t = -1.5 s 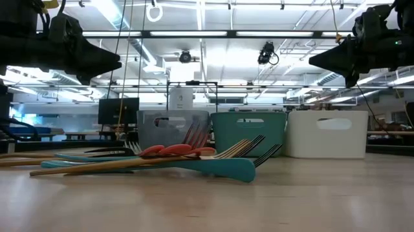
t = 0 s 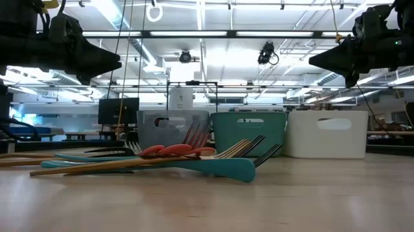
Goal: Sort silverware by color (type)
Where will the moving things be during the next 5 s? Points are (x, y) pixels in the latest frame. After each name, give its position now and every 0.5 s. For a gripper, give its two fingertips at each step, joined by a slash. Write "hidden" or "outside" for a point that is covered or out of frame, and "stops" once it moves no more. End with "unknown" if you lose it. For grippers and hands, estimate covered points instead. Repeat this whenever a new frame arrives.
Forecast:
robot's left gripper: (120, 66)/(119, 60) (120, 66)/(119, 60) (120, 66)/(119, 59) (121, 50)/(119, 42) (120, 40)/(118, 33) (132, 57)/(131, 51) (138, 56)/(136, 49) (136, 52)/(133, 46) (133, 59)/(129, 52) (139, 58)/(134, 51) (139, 47)/(133, 39)
robot's right gripper: (308, 62)/(308, 63) (308, 62)/(308, 63) (308, 61)/(308, 62) (308, 55)/(308, 56) (308, 55)/(308, 56) (303, 53)/(303, 53) (278, 47)/(278, 47) (248, 36)/(248, 36) (223, 41)/(223, 41) (198, 30)/(198, 30) outside

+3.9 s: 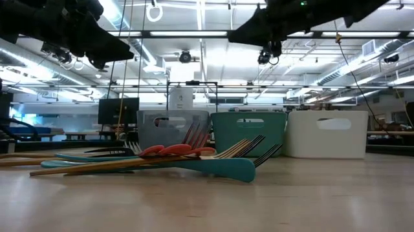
robot's left gripper: (133, 57)/(129, 50) (138, 58)/(134, 52) (140, 47)/(134, 40) (131, 44)/(121, 37) (135, 63)/(127, 58) (121, 73)/(113, 69) (122, 72)/(115, 68) (117, 73)/(109, 69) stops
robot's right gripper: (227, 39)/(227, 39) (199, 33)/(199, 33) (194, 4)/(194, 5) outside (149, 14)/(150, 14) (134, 50)/(135, 52) (159, 81)/(169, 91) (149, 109)/(162, 117) (171, 132)/(185, 137) (169, 133)/(184, 139) (170, 154)/(184, 159)

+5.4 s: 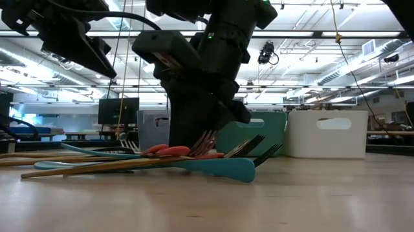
red-handled metal fork: (136, 154) (137, 154) (140, 154) (143, 154) (145, 155) (144, 155) (138, 155) (126, 155) stops
teal knife: (148, 166) (147, 166) (145, 166) (144, 167) (142, 167) (142, 167) (139, 168) stops
teal-handled metal fork: (140, 155) (147, 155) (151, 156) (153, 157) (154, 157) (148, 157) (143, 157) (163, 157) stops
robot's left gripper: (114, 76)/(106, 72) (114, 76)/(106, 72) (114, 77)/(106, 73) (114, 77)/(106, 72) (114, 77)/(106, 72) (114, 77)/(106, 72) (114, 76)/(106, 72) (114, 76)/(106, 72) (114, 76)/(107, 72) (115, 75)/(107, 71) (108, 83)/(101, 80)
robot's right gripper: (174, 155)/(183, 158) (178, 153)/(186, 156) (179, 149)/(186, 152) (185, 151)/(185, 151) (189, 153)/(194, 154) (173, 153)/(184, 156) (182, 157)/(191, 159) (198, 135)/(205, 136) (163, 116)/(169, 117) (132, 128)/(140, 128) (131, 129)/(138, 128)

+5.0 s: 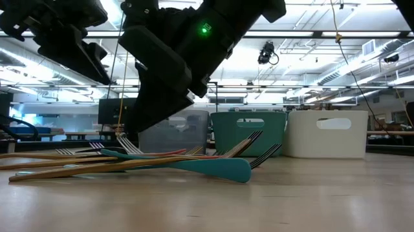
red-handled metal fork: (125, 155) (125, 155) (126, 154) (127, 153) (126, 151) (128, 143) (135, 129) (146, 114) (168, 96) (189, 73) (210, 47)
robot's left gripper: (108, 83)/(101, 80) (102, 90)/(94, 87) (102, 89)/(94, 86) (103, 89)/(95, 86) (103, 89)/(95, 86) (103, 89)/(95, 86) (103, 89)/(95, 86) (103, 89)/(95, 86) (104, 88)/(96, 85) (106, 86)/(99, 82) (106, 86)/(99, 82)
robot's right gripper: (131, 129)/(138, 128) (135, 147)/(142, 145) (144, 161)/(150, 158) (147, 161)/(149, 159) (148, 160)/(149, 160) (146, 144)/(147, 144) (156, 130)/(156, 130) (172, 112)/(172, 112) (195, 95)/(195, 94) (215, 60)/(215, 59) (230, 33)/(229, 32)

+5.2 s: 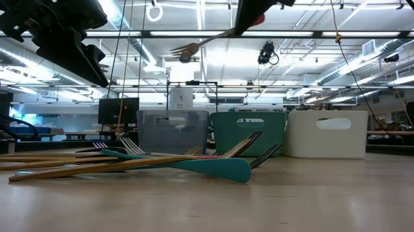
red-handled metal fork: (218, 37) (244, 35) (272, 46) (293, 68) (308, 91) (316, 110) (318, 120) (319, 127) (317, 132) (319, 135) (324, 143)
robot's right gripper: (239, 33)/(239, 33) (259, 28)/(259, 28) (287, 42)/(287, 42) (307, 72)/(307, 72) (317, 92)/(318, 91) (319, 108)/(320, 108) (319, 121)/(320, 121) (319, 129)/(319, 129) (319, 132)/(320, 131) (320, 137)/(320, 137) (321, 143)/(322, 143)

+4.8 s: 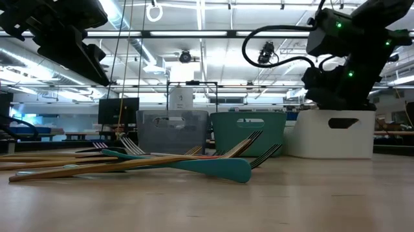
robot's right gripper: (322, 143)/(322, 143) (321, 143)/(323, 143) (319, 143)/(324, 143) (310, 131)/(314, 131) (287, 103)/(291, 103) (267, 74)/(271, 76) (253, 45)/(256, 48) (237, 13)/(239, 19) outside outside outside

